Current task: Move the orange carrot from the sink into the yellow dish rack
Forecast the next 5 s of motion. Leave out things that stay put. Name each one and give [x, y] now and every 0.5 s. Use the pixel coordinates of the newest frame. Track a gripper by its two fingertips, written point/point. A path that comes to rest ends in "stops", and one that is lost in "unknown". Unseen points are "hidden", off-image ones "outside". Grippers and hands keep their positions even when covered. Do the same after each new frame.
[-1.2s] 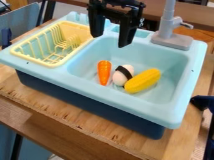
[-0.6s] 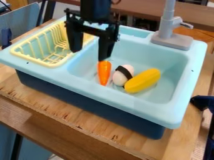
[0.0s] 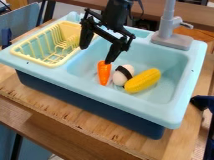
orange toy carrot: [104, 72] [104, 72] [104, 72] [102, 71] [106, 71] [116, 59] [94, 28] [52, 40] [47, 41] [40, 39] [54, 50]
white toy sushi with black band: [123, 75] [123, 75] [124, 75] [125, 74] [132, 77] [140, 79] [136, 78] stops
yellow toy corn: [142, 80] [142, 80] [142, 80] [143, 81] [147, 83] [157, 88] stops
black robot gripper: [83, 48]/[108, 63] [84, 57]/[108, 73] [85, 63]/[108, 78] [87, 63]/[108, 77] [96, 66]/[113, 78] [110, 55]/[124, 67] [86, 26]/[103, 36] [47, 40]/[63, 46] [41, 41]/[56, 45] [34, 39]/[49, 42] [48, 53]/[62, 53]

